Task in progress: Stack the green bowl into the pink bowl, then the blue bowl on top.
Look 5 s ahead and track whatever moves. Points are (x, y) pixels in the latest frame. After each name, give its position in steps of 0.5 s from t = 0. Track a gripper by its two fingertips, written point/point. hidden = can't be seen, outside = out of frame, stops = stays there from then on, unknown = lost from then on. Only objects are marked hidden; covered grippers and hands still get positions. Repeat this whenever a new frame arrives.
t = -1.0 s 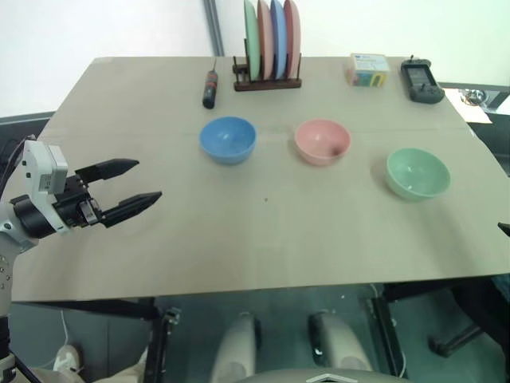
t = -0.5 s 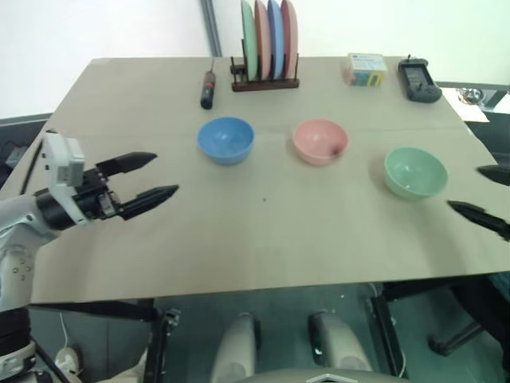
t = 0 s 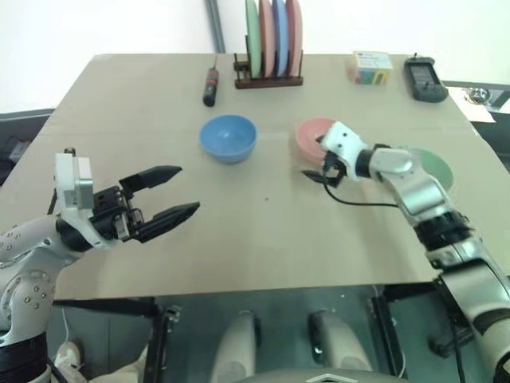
pink bowl: (321, 142) (320, 136) (283, 181) (282, 193) stops
green bowl: (417, 173) (417, 173) (417, 173) (417, 173) (414, 172) (405, 160) (355, 172) (296, 187) (284, 190) stops
blue bowl: (226, 140) (226, 140) (226, 140) (226, 140) (226, 140) (226, 140) (226, 140) (226, 140) (225, 139) (225, 137) (227, 128)
left gripper: (182, 168)/(200, 204) (171, 176)/(193, 212) (175, 167)/(198, 204) (197, 163)/(214, 200) (214, 158)/(229, 194) (210, 162)/(227, 198) (202, 161)/(222, 195) (192, 159)/(215, 189) (203, 153)/(221, 178) (232, 146)/(237, 167) (238, 145)/(244, 156)
right gripper: (316, 140)/(300, 171) (307, 154)/(303, 160) (277, 201)/(273, 210) (287, 187)/(281, 227) (398, 162)/(378, 179) (381, 166)/(376, 171) (339, 172)/(334, 186) (290, 180)/(284, 205) (296, 157)/(284, 195) (319, 136)/(300, 174) (347, 148)/(324, 186)

